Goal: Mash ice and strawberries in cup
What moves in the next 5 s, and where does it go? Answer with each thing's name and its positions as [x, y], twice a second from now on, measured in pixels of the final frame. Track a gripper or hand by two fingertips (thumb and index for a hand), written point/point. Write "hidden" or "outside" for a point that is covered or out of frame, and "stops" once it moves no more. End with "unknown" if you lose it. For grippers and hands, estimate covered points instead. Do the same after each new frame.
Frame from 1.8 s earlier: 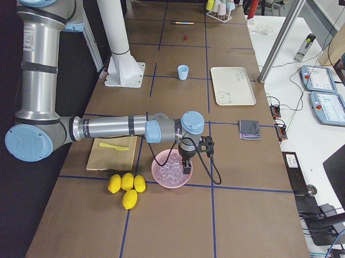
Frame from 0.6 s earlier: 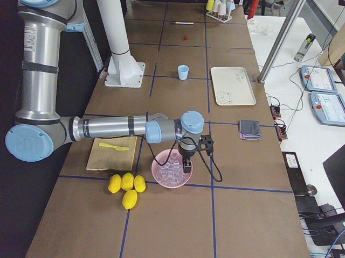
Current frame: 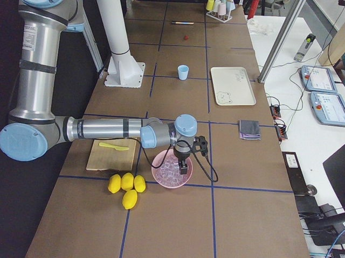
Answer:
clear ice cube: [164, 170] [164, 170] [164, 170] [164, 170] [164, 170] [163, 162] [162, 150] [170, 118] [177, 87] [182, 63] hidden
robot's right gripper: [177, 155]/[180, 172] [174, 156]/[173, 172] [172, 157]/[167, 173] [170, 158]/[165, 171] [168, 160]/[164, 170] [167, 162]/[166, 166] [168, 138]/[167, 141] [179, 97]/[178, 101] [183, 67]/[181, 69] [182, 62]/[180, 64] [181, 63]/[178, 66]

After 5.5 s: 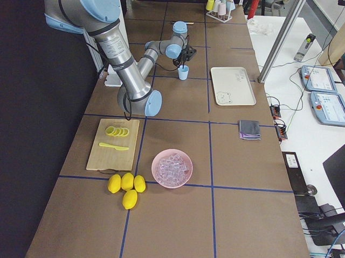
clear ice cube: [171, 178] [171, 178] [171, 178] [171, 178] [171, 178] [171, 178] [171, 178] [171, 178] [170, 167] [171, 148] [179, 107]
robot's right gripper: [188, 64]/[182, 71] [190, 94]/[185, 103] [185, 133]/[184, 144] [174, 155]/[176, 169] [171, 161]/[173, 175] [170, 162]/[173, 176] [168, 164]/[171, 178] [168, 170]/[169, 176] [168, 169]/[169, 173] [168, 145]/[169, 150] [179, 103]/[179, 107]

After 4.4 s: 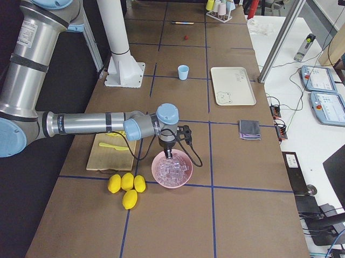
clear ice cube: [169, 158] [177, 117] [183, 86] [184, 76] [185, 66] hidden hidden hidden hidden hidden hidden
robot's right gripper: [167, 153]/[168, 158] [177, 112]/[177, 116] [181, 82]/[180, 86] [184, 67]/[182, 70] [185, 62]/[184, 65] [184, 63]/[182, 65] [185, 61]/[182, 67] [192, 71]/[187, 81] [191, 106]/[188, 120] [178, 139]/[177, 155] [173, 151]/[173, 166]

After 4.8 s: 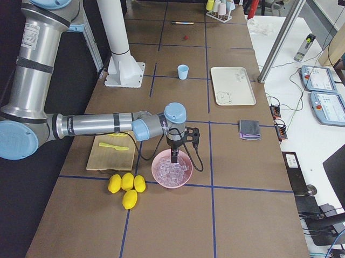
clear ice cube: [177, 174] [177, 174] [177, 174] [177, 174] [177, 165] [176, 155] [178, 130] [180, 97] [181, 71] [182, 62] hidden
long reacher tool with green handle: hidden hidden hidden hidden hidden [285, 34] [288, 32] [293, 28] [296, 26] hidden hidden
hand on the right: outside outside outside outside outside [314, 39]/[308, 44] [319, 40]/[314, 45] [327, 41]/[322, 46] [332, 42]/[327, 46] outside [334, 87]/[335, 83]
robot's right gripper: [174, 148]/[174, 163] [174, 154]/[174, 169] [177, 158]/[177, 172] [176, 159]/[176, 172] [176, 161]/[176, 169] [177, 151]/[177, 156] [178, 119]/[177, 123] [182, 82]/[181, 85] [184, 62]/[182, 64] [185, 60]/[183, 63] [184, 62]/[181, 67]

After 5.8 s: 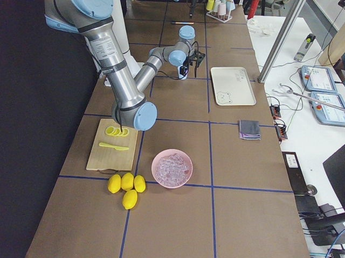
long reacher tool with green handle: [313, 99] [312, 103] [312, 106] stops
robot's left gripper: [189, 17]/[188, 21] [185, 28]/[184, 33] [186, 32]/[185, 37] [187, 34]/[185, 39] [187, 37]/[186, 39] [189, 40]/[189, 41] [181, 51]/[181, 51] [180, 62]/[180, 62] [182, 65]/[182, 66] [183, 62]/[183, 64] [187, 47]/[187, 49]
robot's right gripper: [190, 68]/[184, 78] [188, 79]/[183, 89] [188, 79]/[183, 90] [188, 79]/[183, 89] [188, 78]/[183, 89] [188, 80]/[183, 91] [188, 82]/[182, 93] [188, 82]/[182, 93] [188, 82]/[182, 93] [188, 82]/[182, 93] [190, 88]/[184, 100]

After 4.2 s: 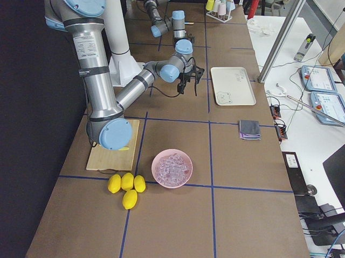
robot's left gripper: [182, 64]/[182, 66] [183, 57]/[183, 58] [190, 37]/[189, 40] [192, 21]/[191, 25] [192, 17]/[191, 22] [190, 18]/[190, 23] [189, 19]/[189, 23] [189, 19]/[189, 24] [188, 22]/[188, 25] [188, 24]/[188, 25] [195, 25]/[194, 26]
robot's right gripper: [188, 82]/[182, 93] [188, 84]/[182, 95] [191, 94]/[185, 106] [188, 105]/[183, 118] stops

